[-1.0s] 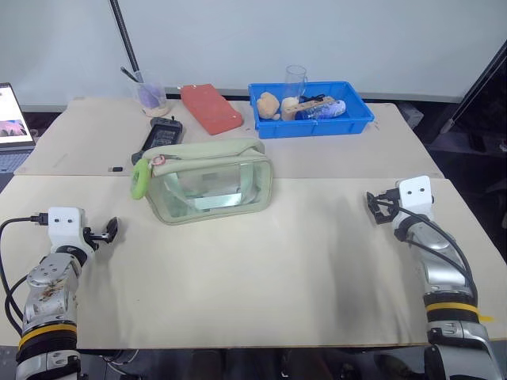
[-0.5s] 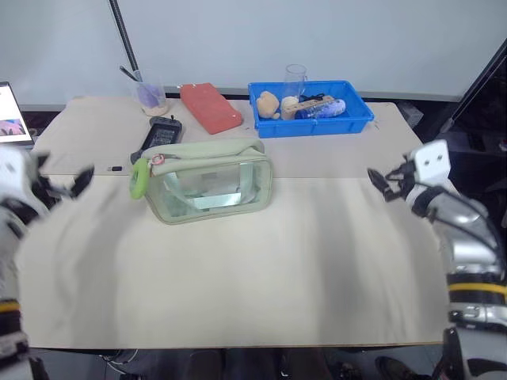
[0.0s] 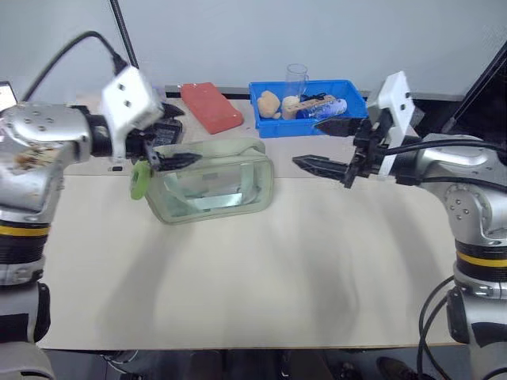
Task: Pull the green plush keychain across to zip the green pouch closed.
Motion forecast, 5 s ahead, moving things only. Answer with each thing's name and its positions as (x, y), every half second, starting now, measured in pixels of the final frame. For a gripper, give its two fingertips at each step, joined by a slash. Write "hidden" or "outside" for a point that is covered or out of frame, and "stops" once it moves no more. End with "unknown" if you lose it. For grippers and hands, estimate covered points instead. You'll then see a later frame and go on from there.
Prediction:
green zippered pouch: (209, 180) (209, 180) (225, 195) stops
green plush ring keychain: (140, 178) (140, 178) (152, 178) (153, 180) hidden (155, 182) (155, 182) (157, 155) (205, 159) (204, 163) (205, 163)
left gripper: (202, 157)/(185, 113) (212, 166)/(210, 154) (226, 185)/(225, 178) (226, 197)/(230, 177) (229, 208)/(231, 166) (173, 176)/(154, 145) (162, 193)/(139, 167) (158, 162)/(149, 151) (205, 168)/(199, 154) (194, 188)/(183, 149) (175, 197)/(163, 174)
right gripper: (292, 159)/(313, 126) (282, 172)/(303, 137) (291, 178)/(309, 142) (288, 190)/(303, 152) (283, 198)/(293, 180) (282, 199)/(289, 191) (282, 197)/(288, 190) (282, 197)/(288, 189) (279, 196)/(286, 189) (279, 196)/(285, 189) (271, 195)/(278, 184)

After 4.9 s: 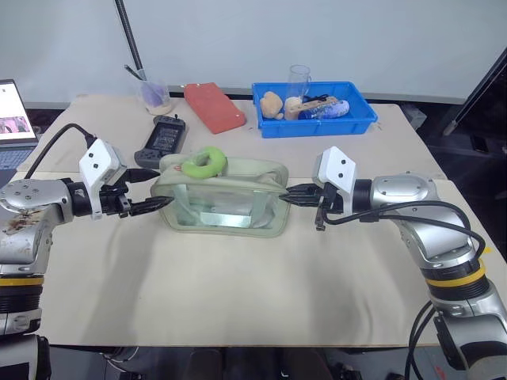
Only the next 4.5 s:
green zippered pouch: (222, 196) (225, 196) (228, 195) (230, 194) (233, 192) (226, 192) (220, 194) stops
green plush ring keychain: (204, 163) (206, 162) (208, 160) (209, 159) (211, 155) (203, 154) (194, 160) (191, 161) (237, 136) (297, 178)
left gripper: (175, 198)/(162, 173) (175, 194)/(166, 178) (174, 190)/(171, 183) (176, 187)/(174, 183) (178, 184)/(175, 180) (170, 184)/(167, 180) (164, 192)/(161, 188) stops
right gripper: (278, 196)/(285, 188) (241, 190)/(249, 167) (204, 184)/(213, 146) (200, 176)/(208, 148) (204, 168)/(212, 151) (198, 165)/(206, 156) (187, 175)/(194, 157) (183, 170)/(190, 160) (230, 133)/(236, 127) (296, 175)/(300, 170)

